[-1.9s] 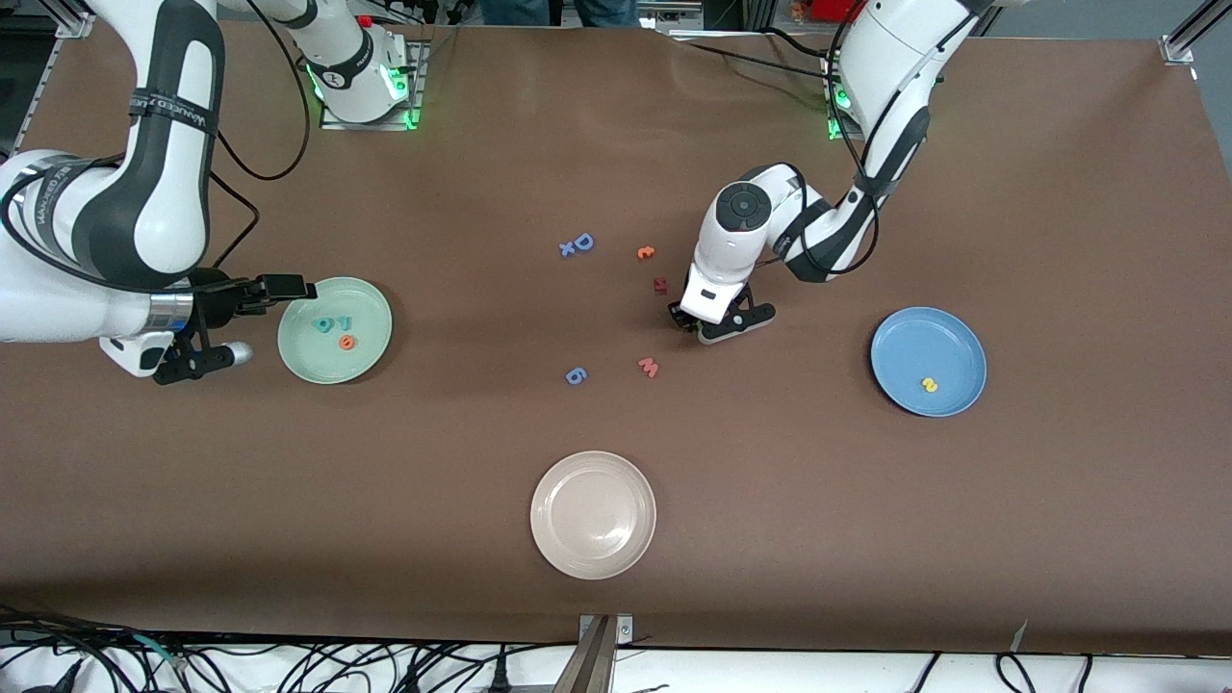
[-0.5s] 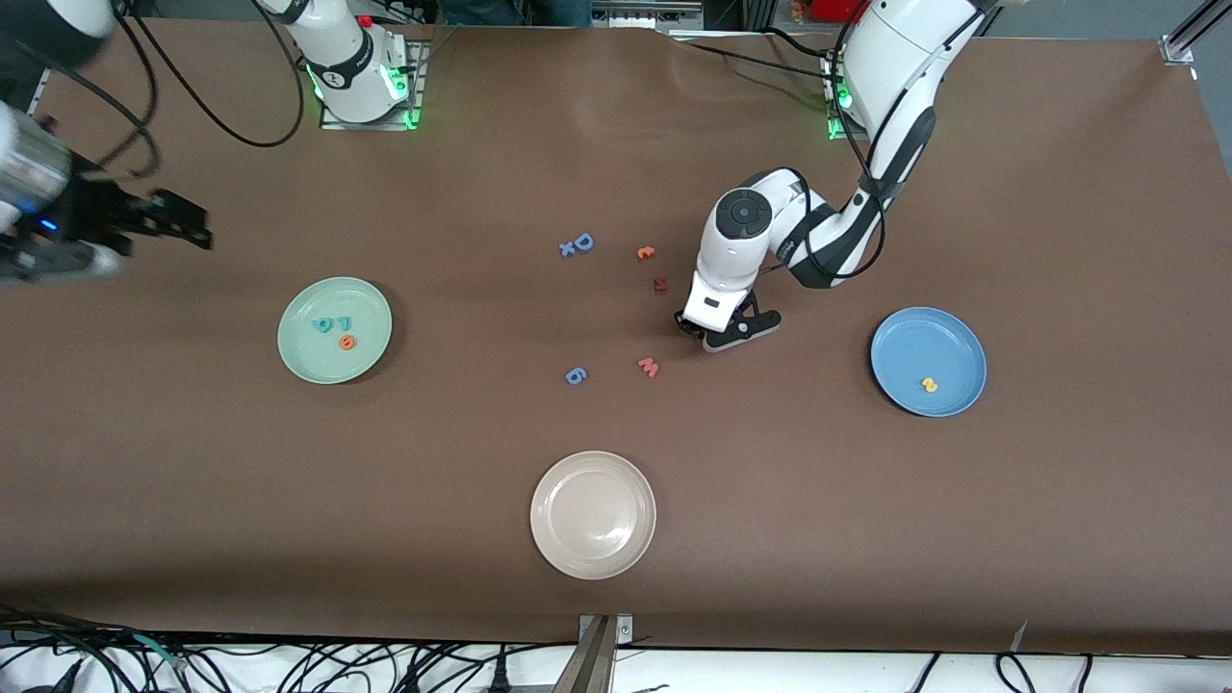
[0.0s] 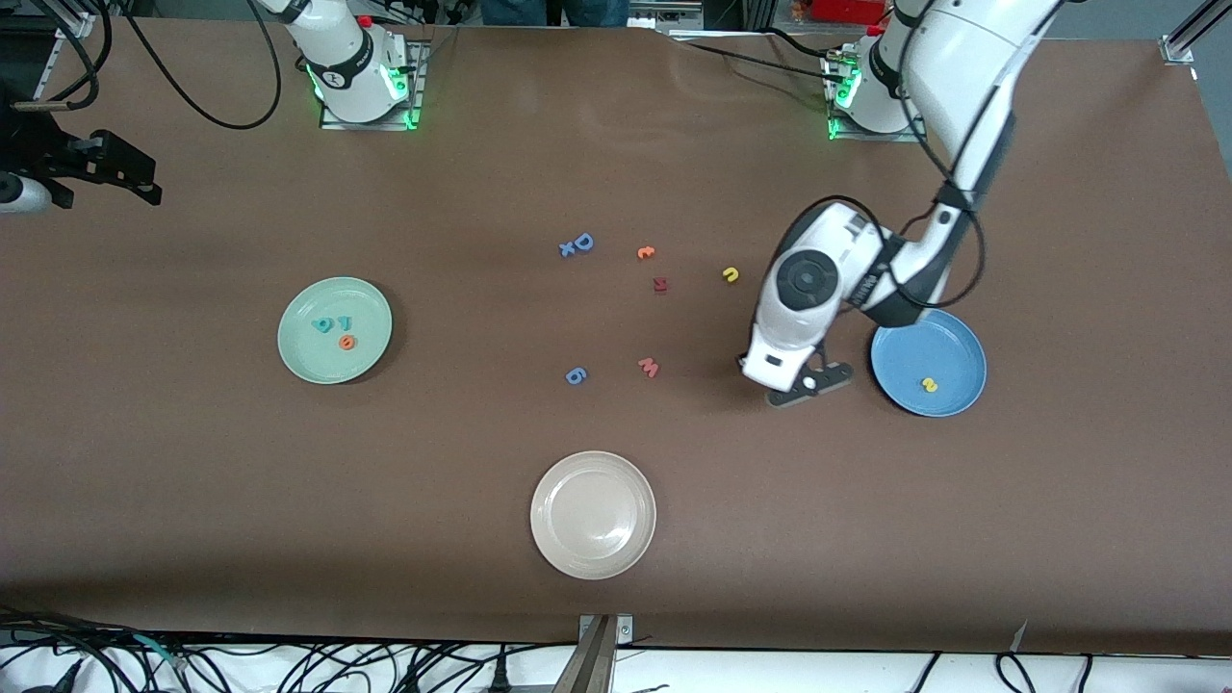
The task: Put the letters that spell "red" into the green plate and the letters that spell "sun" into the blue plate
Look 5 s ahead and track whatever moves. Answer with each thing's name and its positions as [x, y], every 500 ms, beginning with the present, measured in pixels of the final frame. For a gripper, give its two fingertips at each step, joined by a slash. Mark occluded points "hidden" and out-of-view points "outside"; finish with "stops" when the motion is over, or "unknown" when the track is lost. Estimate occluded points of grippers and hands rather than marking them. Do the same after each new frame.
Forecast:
robot's left gripper: [766, 368]/[781, 362] [877, 370]/[893, 367] [905, 370]/[941, 367] [831, 362]/[883, 356] [749, 321]/[795, 308] [724, 293]/[768, 276] [711, 289]/[754, 272] [709, 290]/[748, 274] [714, 290]/[735, 280] stops
robot's right gripper: [73, 201]/[155, 198] [76, 210]/[157, 208] [80, 219]/[157, 220] stops

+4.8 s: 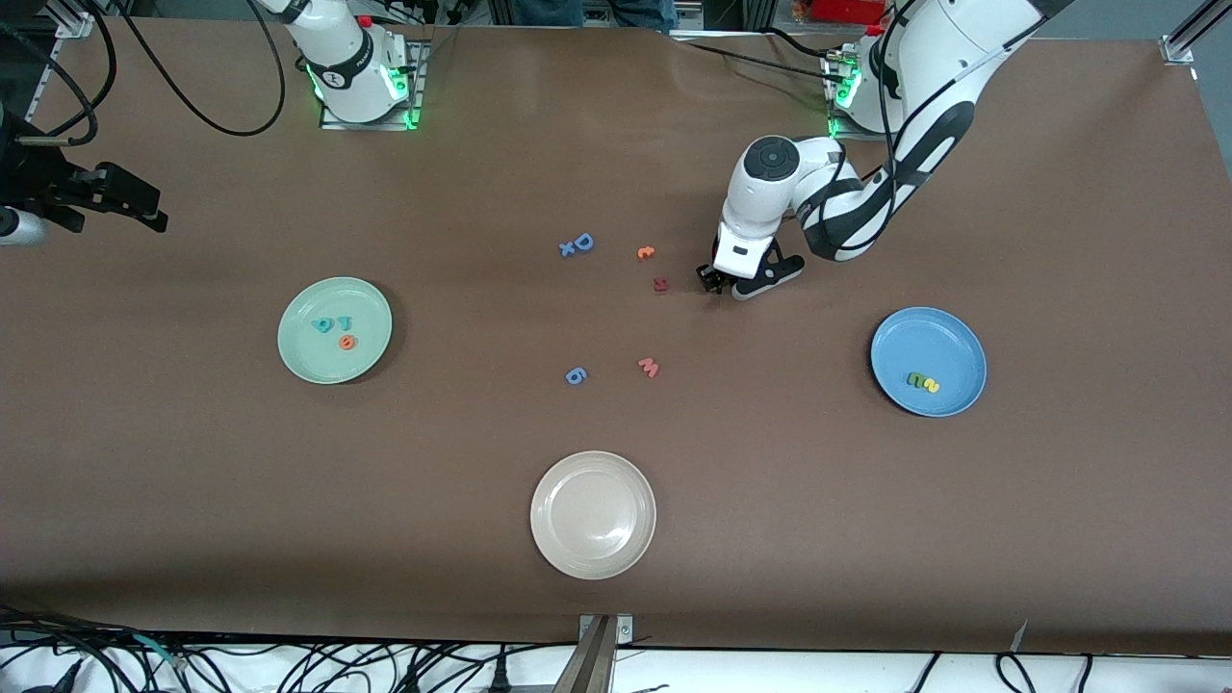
robot's left gripper: [716, 289]/[732, 282] [714, 289]/[735, 279] [709, 284]/[730, 275] [710, 284]/[727, 276] [711, 283]/[725, 277] [716, 287]/[729, 281] [747, 330]/[760, 323] [856, 377]/[871, 370] [935, 384]/[951, 378] [933, 397]/[982, 381] [939, 405]/[990, 388]

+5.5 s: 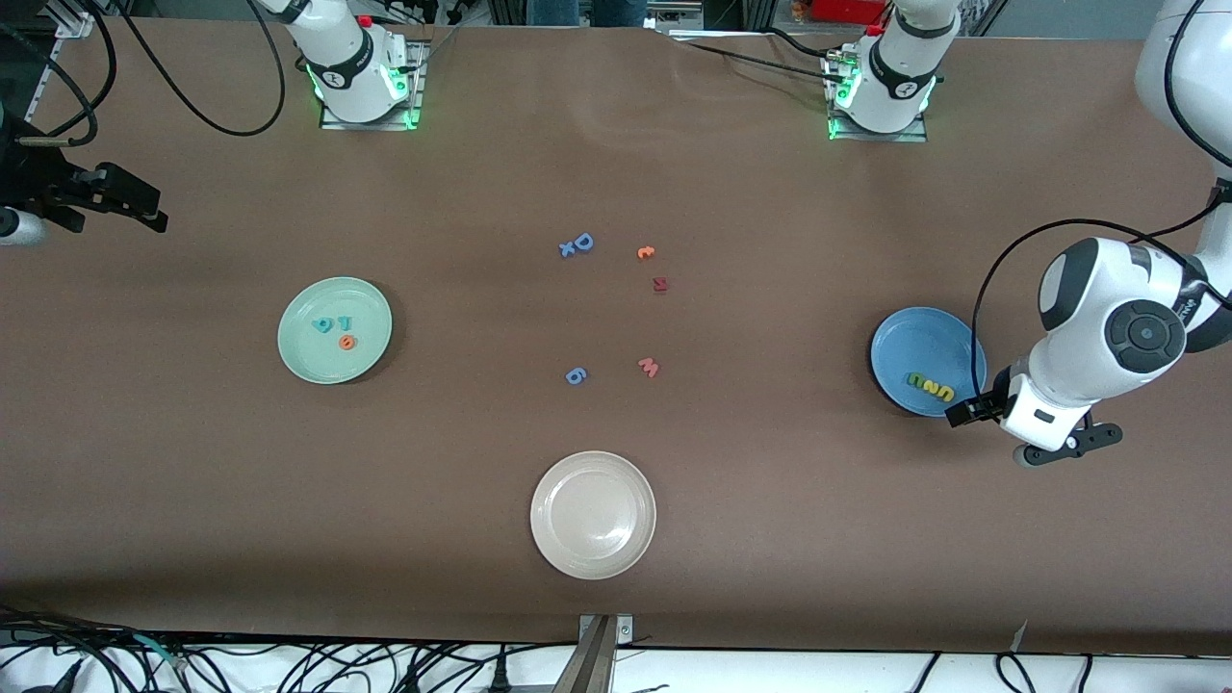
robot's left gripper: [955, 419]/[1009, 403] [986, 408]/[1047, 411] [996, 399]/[1057, 403] [1003, 403]/[1065, 405] [1013, 399]/[1076, 400] [1015, 397]/[1079, 398] [1018, 396]/[1082, 397] [1021, 396]/[1084, 396] [1013, 392]/[1077, 394] [1018, 355]/[1084, 358] [1068, 261]/[1148, 265]

